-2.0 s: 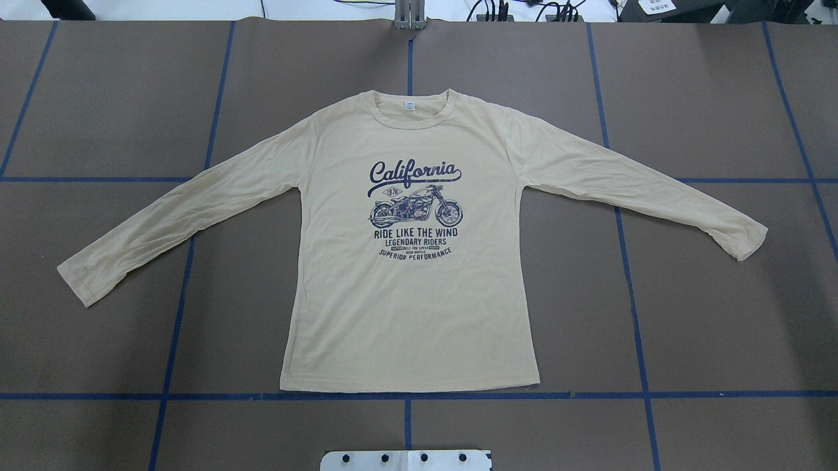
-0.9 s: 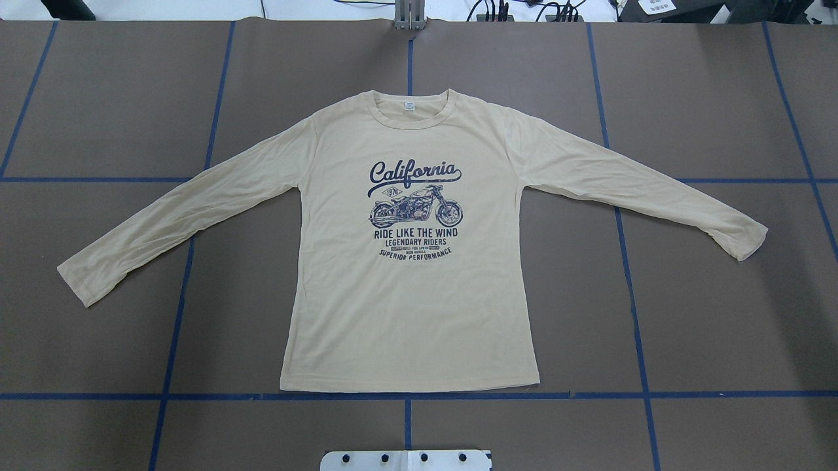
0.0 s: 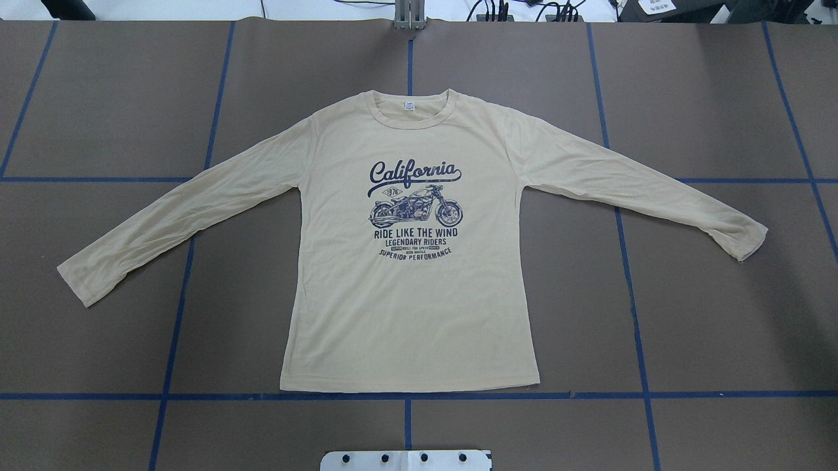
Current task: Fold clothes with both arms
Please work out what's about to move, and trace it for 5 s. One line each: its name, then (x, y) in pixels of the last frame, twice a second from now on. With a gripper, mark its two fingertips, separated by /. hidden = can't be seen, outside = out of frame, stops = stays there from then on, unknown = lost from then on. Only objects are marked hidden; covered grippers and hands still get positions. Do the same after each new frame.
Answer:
cream long-sleeve shirt: (409, 232) (409, 232) (409, 232) (409, 232) (409, 232) (409, 232) (409, 232) (409, 232) (406, 232) (399, 232) (388, 234)
robot's right gripper: outside (826, 179)/outside (764, 199)/(810, 195) (747, 215)/(782, 213) (744, 223)/(773, 221) (746, 226)/(772, 224) (741, 224)/(765, 222) (753, 224)/(754, 224) (735, 207)/(736, 207) (661, 140)/(662, 140) (528, 87)/(529, 88)

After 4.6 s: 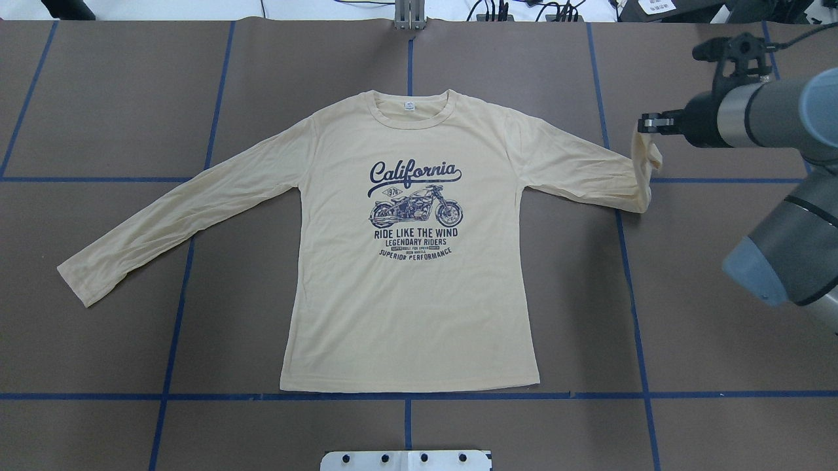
cream long-sleeve shirt: (397, 232) (385, 234) (374, 237) stops
robot's left gripper: outside outside outside outside outside outside outside outside (4, 202)/(48, 219) (39, 232)/(82, 244) (58, 250)/(94, 260)
robot's right gripper: (635, 123)/(636, 123) (500, 83)/(501, 83) (371, 89)/(372, 90) (309, 108)/(310, 108) (276, 105)/(292, 109) (246, 92)/(298, 107) (350, 80)/(405, 86) (546, 84)/(603, 77) (747, 112)/(802, 94) outside outside

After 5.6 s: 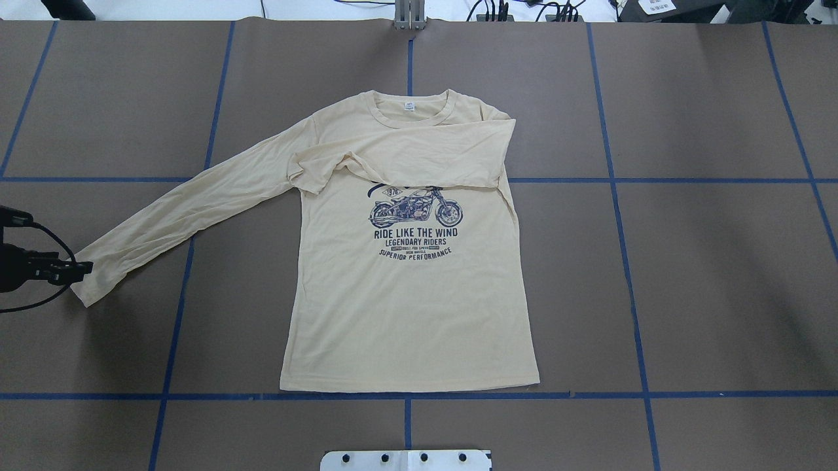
cream long-sleeve shirt: (372, 239) (372, 239) (372, 239) (374, 239) (380, 239) (392, 239) (401, 240) stops
robot's left gripper: (60, 258)/(92, 267) (59, 260)/(90, 269) (71, 262)/(87, 268) (85, 266)/(86, 267) (121, 254)/(122, 254) (232, 190)/(233, 191) (344, 130)/(344, 131) (446, 86)/(447, 86) (482, 111)/(488, 109) (497, 125)/(534, 114) (456, 142)/(511, 137)
robot's right gripper: outside outside outside outside outside outside outside outside outside outside (759, 141)/(812, 132)

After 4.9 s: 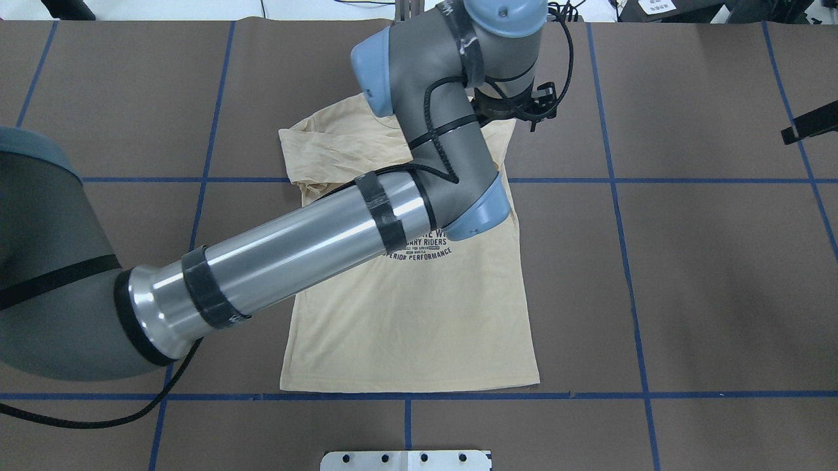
robot's left gripper: (475, 135)/(529, 127) (360, 178)/(414, 181) (255, 235)/(308, 245) (243, 318)/(294, 324) (252, 353)/(300, 355) (265, 375)/(306, 377) (274, 380)/(308, 382) (277, 382)/(307, 383) (283, 382)/(304, 383) (293, 381)/(293, 381) (293, 380)/(294, 380)
robot's right gripper: (789, 137)/outside (664, 179)/(719, 177) (577, 261)/(633, 264) (549, 310)/(606, 312) (547, 314)/(603, 316) (547, 314)/(603, 316) (547, 315)/(603, 316) (547, 315)/(603, 316) (547, 315)/(603, 316) (546, 317)/(602, 318) (517, 337)/(571, 339)

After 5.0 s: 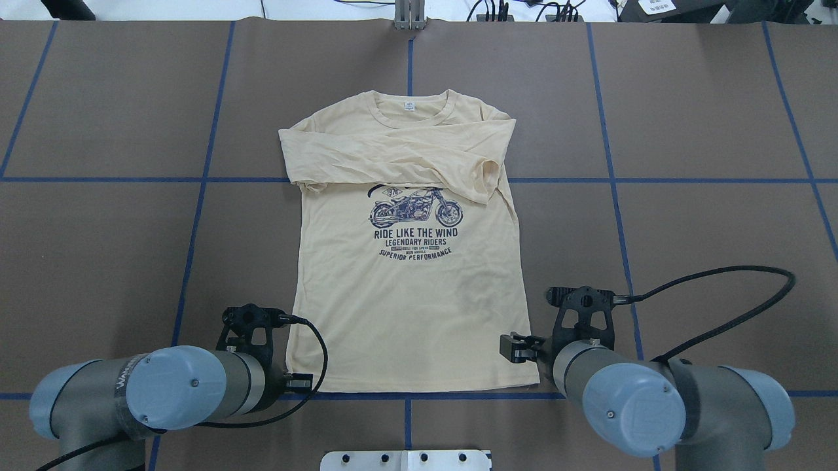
cream long-sleeve shirt: (407, 243) (407, 243) (407, 243) (407, 243) (407, 243) (407, 243) (407, 244) (407, 245) (407, 248) (408, 312) (408, 334)
robot's left gripper: (293, 380)/(294, 380) (294, 382)/(294, 382) (294, 382)/(294, 382) (294, 382)/(294, 382) (295, 382)/(295, 382) (296, 382)/(296, 382) (297, 382)/(297, 382) (300, 382)/(301, 382) (300, 380)/(301, 380) (254, 424)/(254, 424) (251, 419)/(252, 419)
robot's right gripper: (516, 338)/(570, 340) (503, 356)/(549, 359) (512, 362)/(545, 364) (514, 366)/(545, 368) (515, 370)/(543, 371) (519, 372)/(540, 373) (523, 373)/(544, 373) (530, 371)/(530, 371) (527, 361)/(528, 361) (568, 438)/(569, 438) (566, 421)/(567, 421)

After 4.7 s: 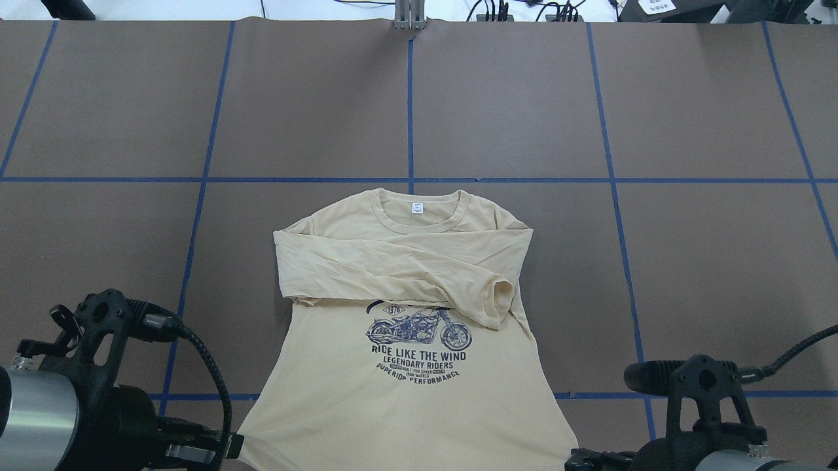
cream long-sleeve shirt: (409, 348) (408, 320) (407, 293) (407, 275) stops
robot's left gripper: (239, 442)/(239, 442) (283, 364)/(283, 364) (276, 277)/(276, 277) (265, 226)/(266, 226) (291, 210)/(291, 210) (291, 204)/(298, 204) (262, 192)/(304, 198) (242, 244)/(293, 250) (262, 313)/(309, 316) (276, 328)/(307, 329) (282, 336)/(309, 338)
robot's right gripper: (576, 460)/(577, 460) (532, 350)/(532, 351) (519, 251)/(520, 252) (528, 207)/(528, 207) (512, 200)/(512, 200) (500, 200)/(508, 201) (498, 189)/(541, 193) (536, 186)/(588, 187) (566, 189)/(618, 187) stops

